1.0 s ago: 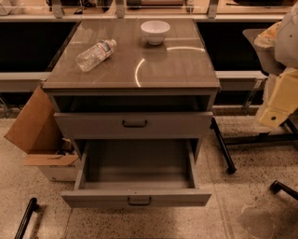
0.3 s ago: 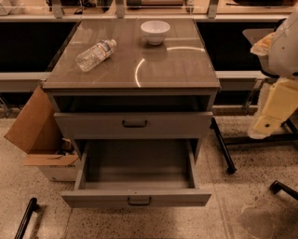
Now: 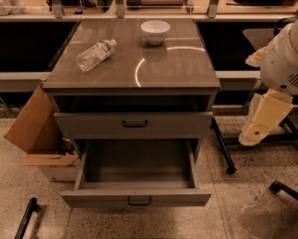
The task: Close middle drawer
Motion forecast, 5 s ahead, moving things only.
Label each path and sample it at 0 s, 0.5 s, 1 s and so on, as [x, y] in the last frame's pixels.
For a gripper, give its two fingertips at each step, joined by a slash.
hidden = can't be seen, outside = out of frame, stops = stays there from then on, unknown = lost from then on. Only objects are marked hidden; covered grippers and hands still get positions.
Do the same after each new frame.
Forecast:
robot gripper: [250, 142]/[243, 142] [244, 150]/[237, 150] [235, 168]/[229, 168] [226, 190]/[220, 191] [216, 213]/[210, 214] [214, 215]/[209, 216] [209, 222]/[204, 223] [202, 217]/[195, 216] [195, 212]/[186, 209] [192, 215]/[184, 211] [191, 216]/[183, 213]

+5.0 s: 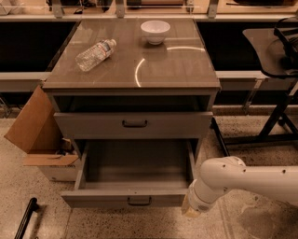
gray drawer with black handle: [137, 175] [137, 175] [137, 173] [137, 171] [137, 169] [137, 168] [137, 165] [138, 161] [138, 159] [138, 156] [138, 155]
robot gripper: [191, 216]/[183, 213] [191, 219]/[183, 214] [189, 215]/[182, 209] [185, 208]/[180, 202] [182, 202]/[179, 196] [181, 201]/[179, 195] [181, 198]/[179, 191] [181, 190]/[179, 184] [182, 179]/[181, 173] [183, 170]/[182, 164] [184, 166]/[183, 160]

